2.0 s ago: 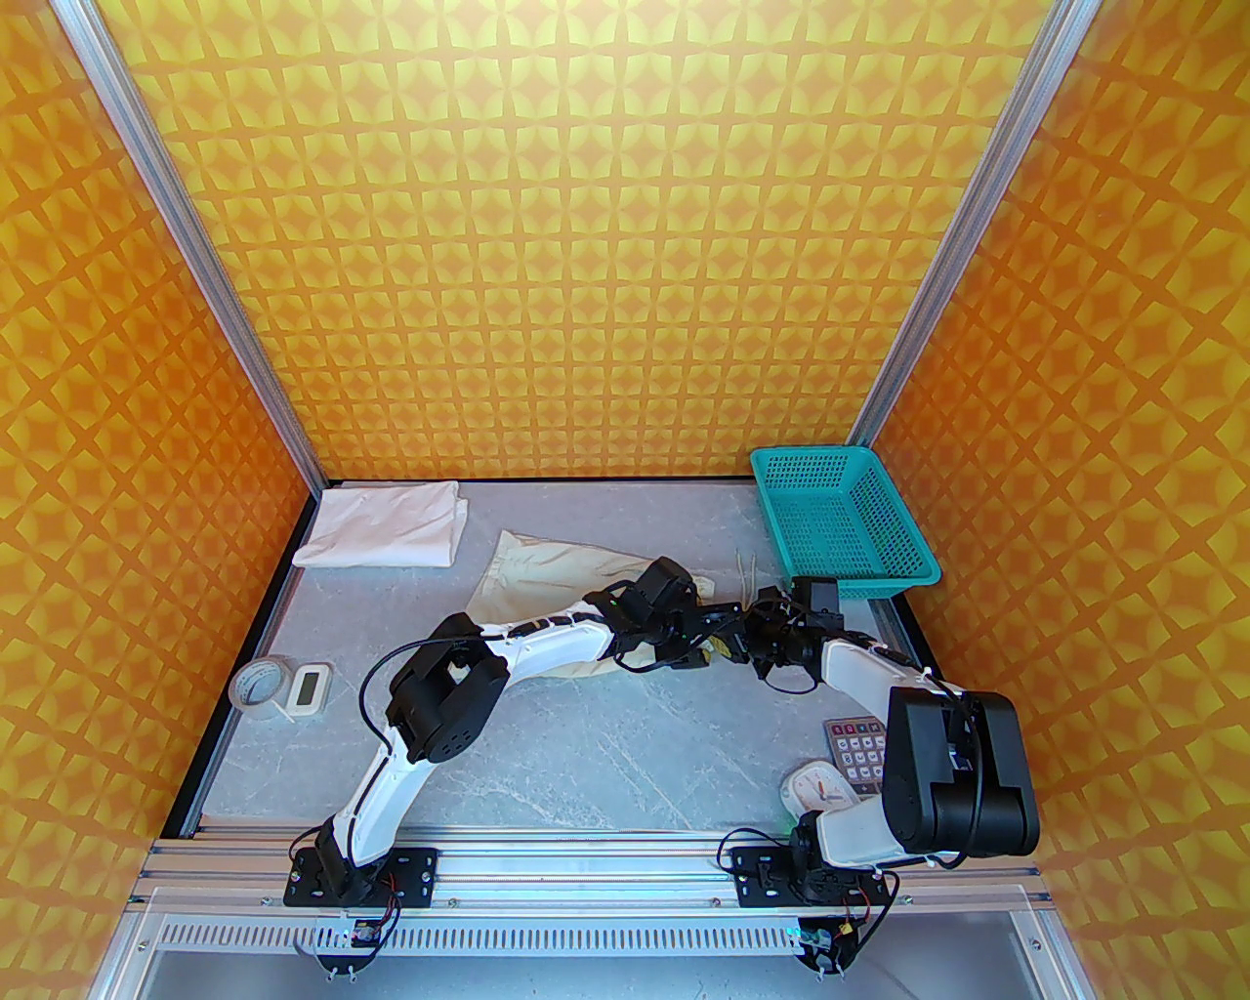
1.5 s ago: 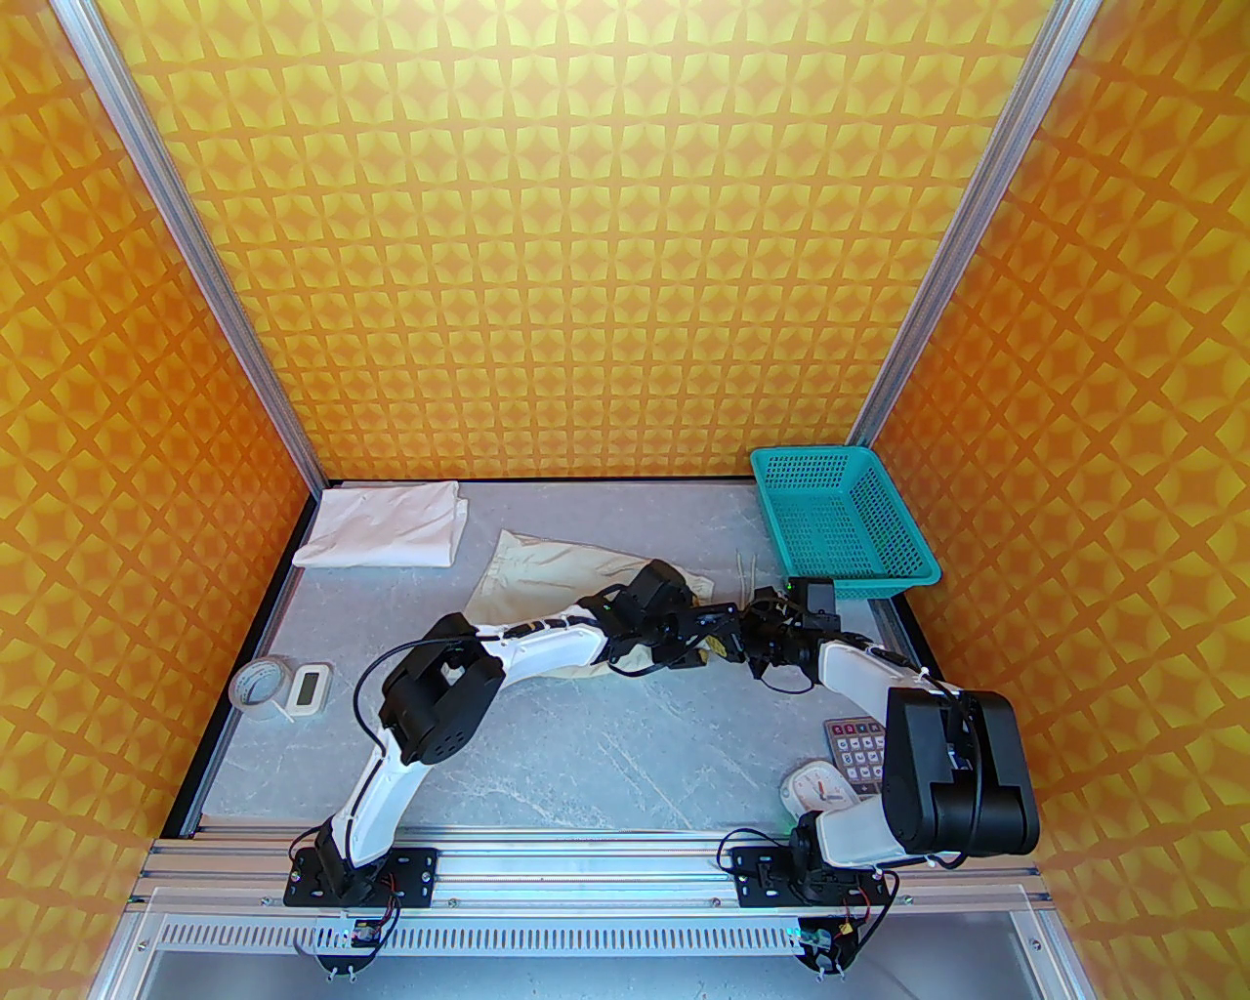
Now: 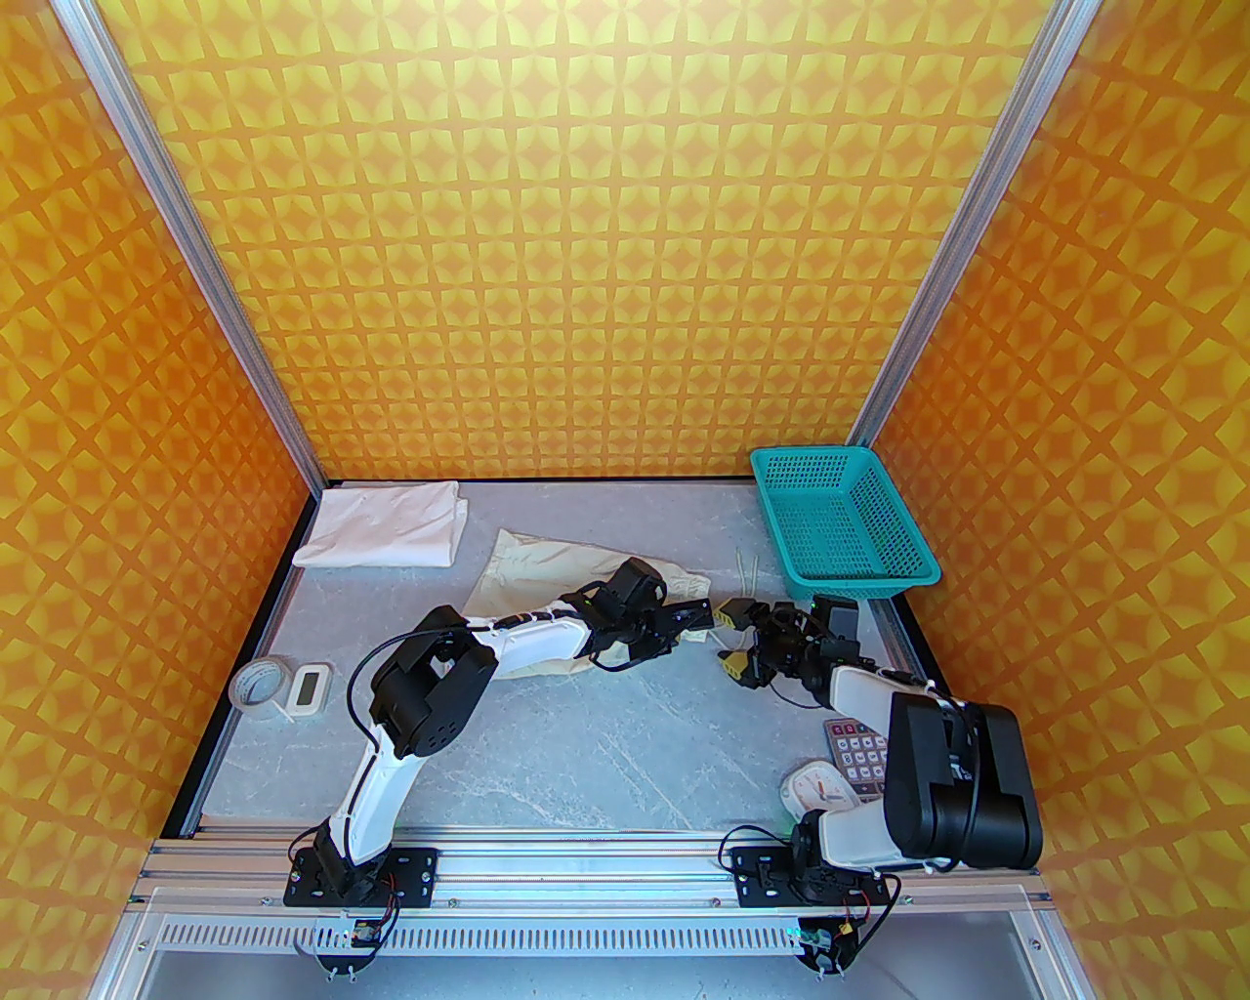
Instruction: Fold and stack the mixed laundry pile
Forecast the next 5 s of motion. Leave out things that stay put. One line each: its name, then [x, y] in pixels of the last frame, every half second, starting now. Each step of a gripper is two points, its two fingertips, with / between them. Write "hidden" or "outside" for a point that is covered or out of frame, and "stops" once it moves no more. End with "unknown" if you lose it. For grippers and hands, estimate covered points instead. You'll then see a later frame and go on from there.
beige drawstring shorts: [580, 607] [579, 607] [577, 607] [586, 615] [611, 635] [626, 644] stops
left gripper: [668, 646]/[664, 627] [667, 644]/[663, 630] [664, 644]/[661, 632] [655, 639]/[652, 628] [637, 624]/[636, 615] [642, 613]/[640, 605] [656, 615]/[657, 607] [664, 622]/[666, 614] [669, 635]/[671, 627] [649, 639]/[650, 631] [591, 630]/[592, 622]
right gripper: [717, 656]/[713, 613] [698, 647]/[701, 604] [693, 636]/[697, 604] [706, 619]/[706, 606] [721, 603]/[721, 594] [721, 587]/[721, 579] [701, 575]/[701, 567] [696, 569]/[696, 561] [698, 566]/[698, 558] [695, 565]/[695, 557] [684, 567]/[684, 559]

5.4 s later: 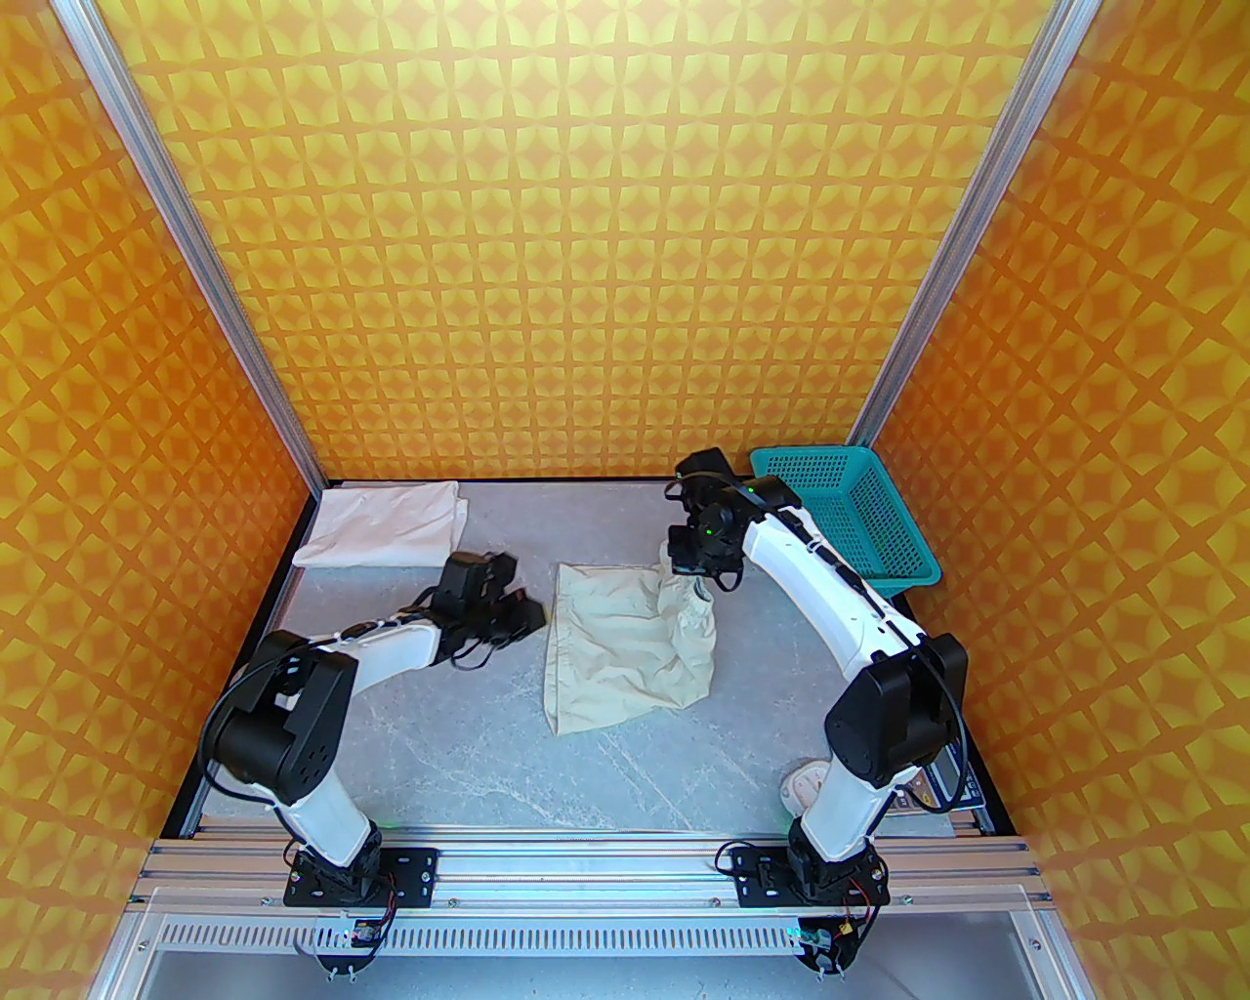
left gripper: [545, 623]/[545, 615] [546, 672]/[546, 664] [557, 672]/[557, 664] [556, 672]/[556, 664] [551, 672]/[551, 664] [545, 664]/[545, 656] [547, 660]/[547, 652] [540, 653]/[540, 645] [533, 646]/[533, 639] [515, 655]/[514, 647] [500, 662]/[498, 654]
right gripper: [676, 568]/[676, 560] [635, 578]/[635, 570] [589, 605]/[589, 597] [560, 632]/[560, 624] [560, 658]/[560, 650] [555, 689]/[555, 682] [570, 685]/[570, 678] [563, 696]/[563, 686] [557, 707]/[557, 695] [563, 727]/[565, 715] [568, 738]/[572, 726]

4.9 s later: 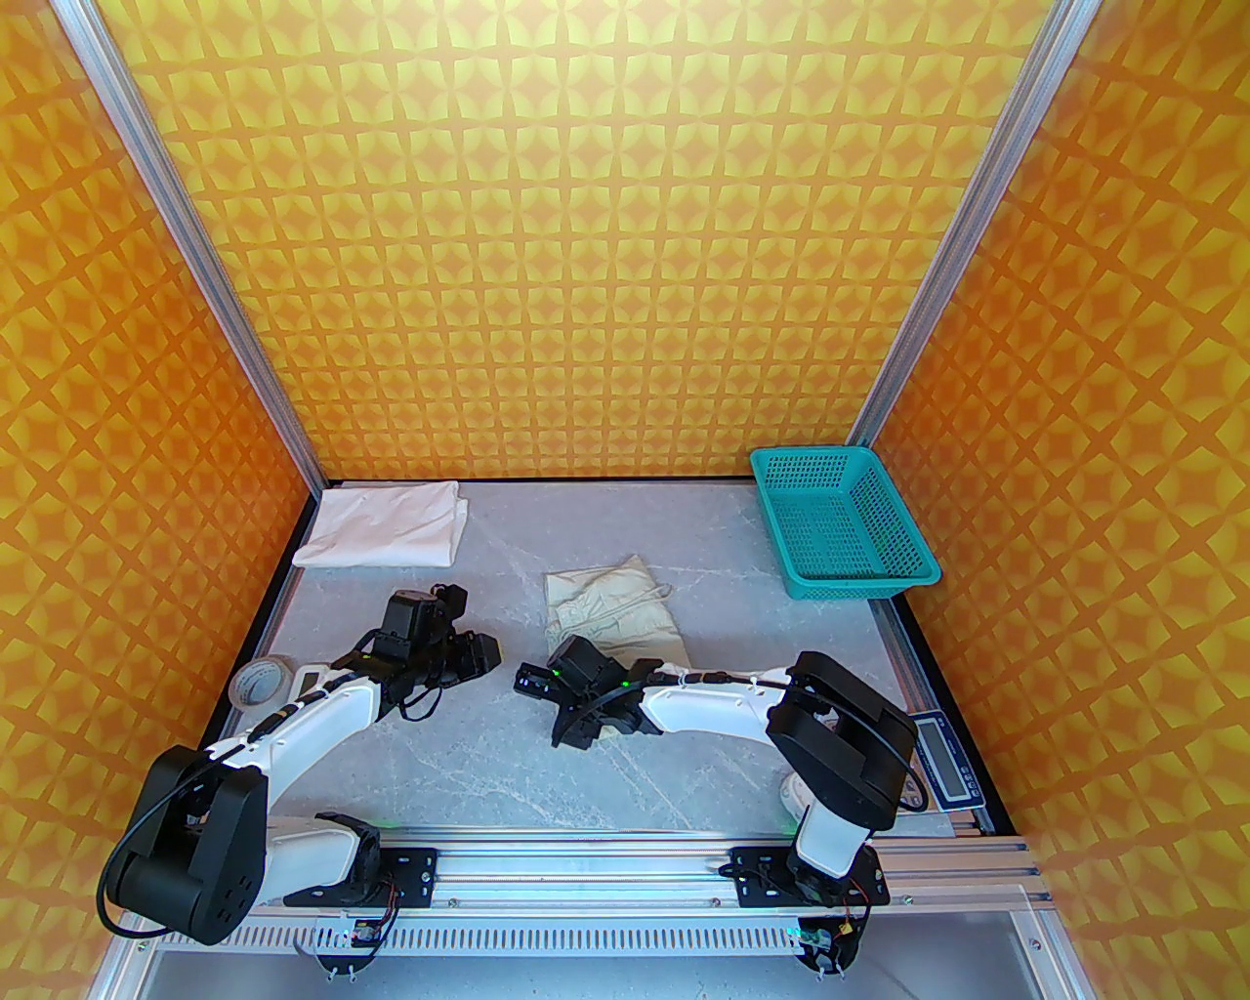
beige drawstring shorts: [615, 644] [613, 639] [613, 637] [613, 637] [612, 637] [554, 596] [487, 551] [416, 514] [377, 523] [369, 521] [366, 522]
left gripper: [500, 662]/[498, 654] [498, 671]/[510, 652] [510, 687]/[539, 649] [541, 683]/[558, 650] [564, 666]/[570, 650] [532, 590]/[533, 580] [484, 526]/[484, 517] [416, 486]/[416, 477] [355, 516]/[355, 506] [350, 510]/[350, 500] [392, 529]/[390, 517]
right gripper: [568, 742]/[572, 730] [568, 717]/[573, 704] [567, 699]/[573, 685] [564, 701]/[573, 684] [563, 704]/[576, 679] [611, 661]/[617, 644] [644, 639]/[646, 627] [652, 639]/[654, 627] [643, 627]/[644, 615] [635, 619]/[637, 607] [673, 614]/[676, 601]

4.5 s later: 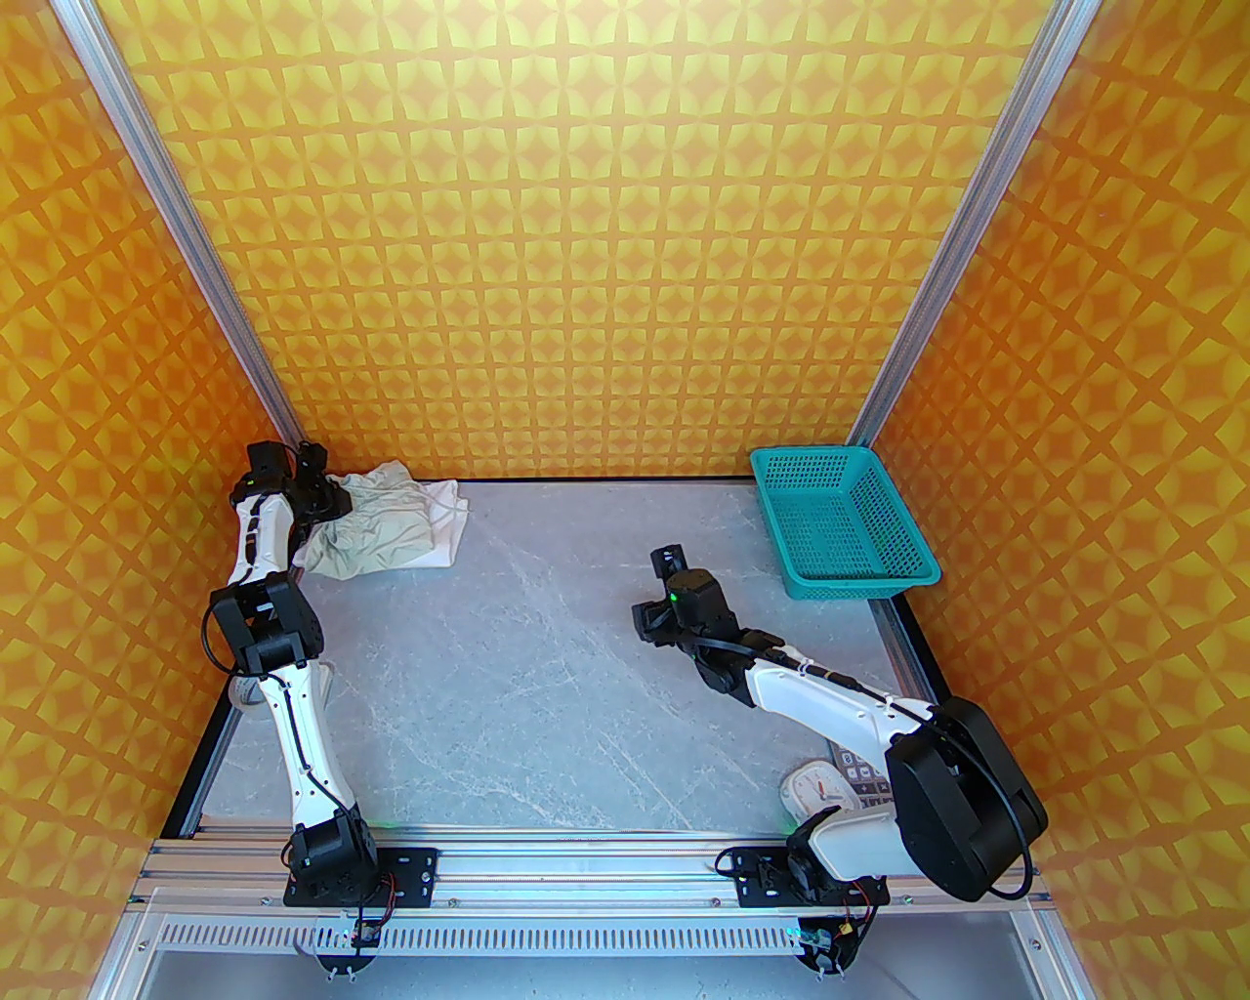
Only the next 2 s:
left gripper: [350, 510]/[350, 500] [392, 529]/[390, 517] [434, 547]/[431, 535] [455, 576]/[452, 561] [444, 621]/[443, 601]
right gripper: [635, 619]/[637, 607] [673, 614]/[676, 601] [711, 609]/[715, 595] [732, 606]/[736, 593] [727, 609]/[731, 596]

